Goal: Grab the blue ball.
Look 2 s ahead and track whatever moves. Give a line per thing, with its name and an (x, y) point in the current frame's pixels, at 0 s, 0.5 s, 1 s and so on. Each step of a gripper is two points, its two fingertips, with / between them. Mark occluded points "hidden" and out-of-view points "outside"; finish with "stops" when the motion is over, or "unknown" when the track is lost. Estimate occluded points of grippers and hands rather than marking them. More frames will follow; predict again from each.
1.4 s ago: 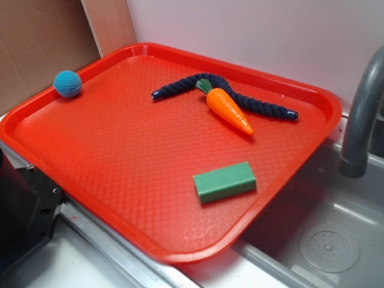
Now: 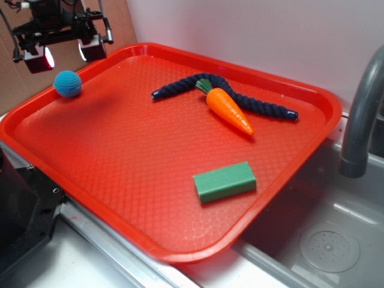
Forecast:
blue ball: (68, 84) (68, 84) (64, 86) (64, 83) (57, 76)
robot's right gripper: (55, 60)/(98, 51) (59, 68)/(98, 56) (55, 87)/(94, 78) (57, 87)/(88, 82) (53, 55)/(76, 53)

